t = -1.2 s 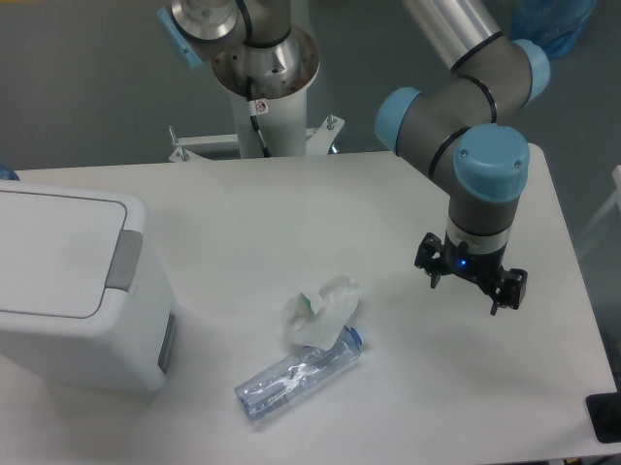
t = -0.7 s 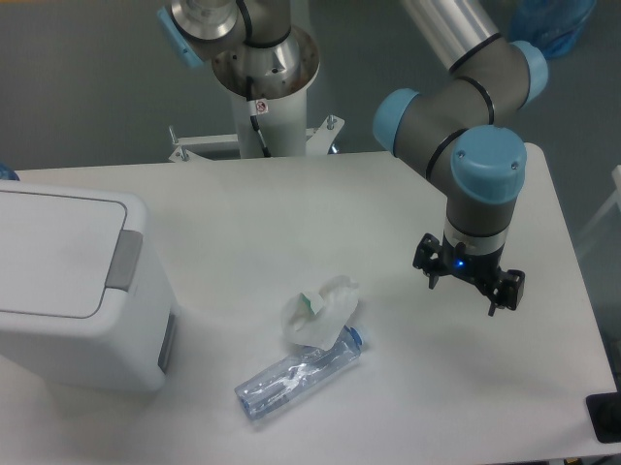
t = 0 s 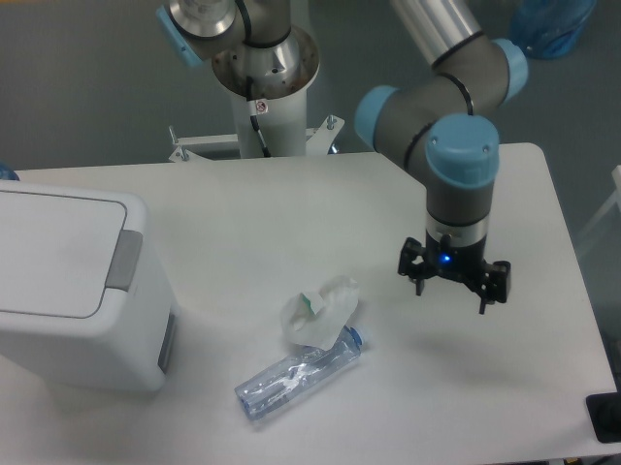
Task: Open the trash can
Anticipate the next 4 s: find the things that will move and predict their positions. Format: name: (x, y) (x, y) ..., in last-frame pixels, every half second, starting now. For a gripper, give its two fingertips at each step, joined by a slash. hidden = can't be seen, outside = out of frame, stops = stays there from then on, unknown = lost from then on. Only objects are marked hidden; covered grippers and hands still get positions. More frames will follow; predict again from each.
gripper: (486, 308)/(428, 291) (415, 301)/(351, 292) (322, 268)/(255, 259) (242, 268)/(167, 252) (209, 271)/(135, 254) (205, 282)/(132, 264) (206, 285)/(134, 268) (205, 284)/(132, 267) (321, 312)/(250, 304)

